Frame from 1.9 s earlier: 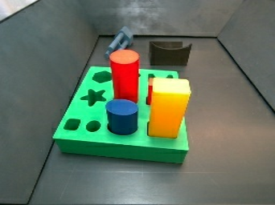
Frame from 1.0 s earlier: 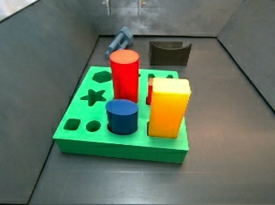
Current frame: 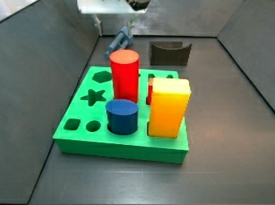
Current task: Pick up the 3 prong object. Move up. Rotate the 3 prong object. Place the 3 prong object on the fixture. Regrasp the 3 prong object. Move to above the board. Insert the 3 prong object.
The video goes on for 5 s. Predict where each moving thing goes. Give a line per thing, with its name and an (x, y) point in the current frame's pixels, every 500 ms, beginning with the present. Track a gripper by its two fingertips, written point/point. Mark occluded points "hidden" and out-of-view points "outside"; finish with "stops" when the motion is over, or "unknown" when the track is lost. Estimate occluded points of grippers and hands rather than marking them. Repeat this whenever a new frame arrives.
blue three-prong object: (121, 42) (121, 42) (121, 42) (120, 41) (115, 41) (115, 40) (114, 35) (117, 25) (124, 16) (128, 16) (133, 16)
gripper: (128, 36)/(104, 36) (126, 46)/(103, 46) (125, 54)/(103, 53) (124, 54)/(102, 53) (117, 53)/(107, 53) (119, 52)/(110, 52) (119, 47)/(109, 48) (118, 38)/(108, 38) (129, 27)/(118, 27) stops

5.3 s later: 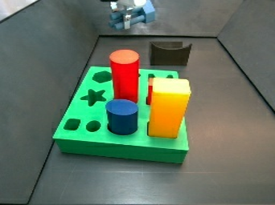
blue three-prong object: (135, 15) (137, 16) (136, 18) (136, 20) (133, 22) (128, 24) (124, 26) (122, 32) (120, 39) (120, 43) (120, 48)
gripper: (126, 28)/(120, 25) (124, 28)/(121, 25) (122, 28)/(123, 24) (121, 28)/(125, 24) (119, 28)/(127, 25) (118, 27)/(128, 25) (117, 27)/(128, 26) (117, 28)/(128, 28) (117, 41)/(128, 40) (118, 50)/(128, 49) (118, 53)/(128, 52)

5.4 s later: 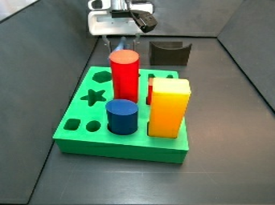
gripper: (114, 53)/(133, 52) (112, 45)/(135, 43) (112, 34)/(135, 33) (111, 33)/(134, 29) (113, 35)/(133, 29) (116, 36)/(130, 29) (120, 37)/(126, 28) (124, 37)/(123, 28) (128, 36)/(118, 29) (132, 35)/(115, 30) (134, 33)/(113, 31)

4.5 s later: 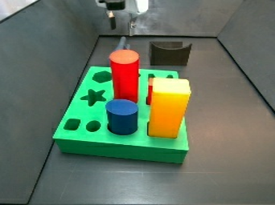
gripper: (132, 35)/(115, 30) (134, 33)/(113, 31) (135, 32)/(111, 33) (134, 36)/(111, 37) (134, 45)/(111, 46) (134, 51)/(112, 52) stops

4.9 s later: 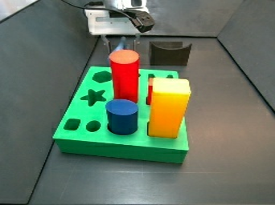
blue three-prong object: (120, 52) (120, 52) (120, 52) (120, 50) (119, 44) (119, 36) (118, 25) (118, 12) (117, 2) (129, 9) (140, 7)
gripper: (134, 52)/(112, 53) (134, 52)/(112, 53) (134, 52)/(112, 53) (128, 52)/(118, 53) (128, 43)/(118, 43) (129, 34)/(118, 35) (129, 23)/(118, 24) (128, 10)/(117, 11) (130, 2)/(118, 2) (142, 10)/(128, 10) (150, 12)/(135, 13)

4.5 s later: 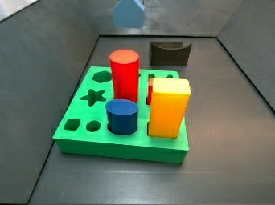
blue three-prong object: (129, 9) (140, 7) (151, 4) (160, 2) (169, 0) (176, 8) (174, 31) (174, 37) stops
gripper: (142, 10)/(128, 10) (150, 12)/(135, 13) (155, 12)/(140, 13) (165, 5)/(152, 6) (176, 3)/(164, 3) (176, 25)/(164, 25) (174, 47)/(163, 47) (175, 51)/(164, 51) (183, 46)/(159, 46) (187, 28)/(161, 27) (194, 13)/(165, 11)

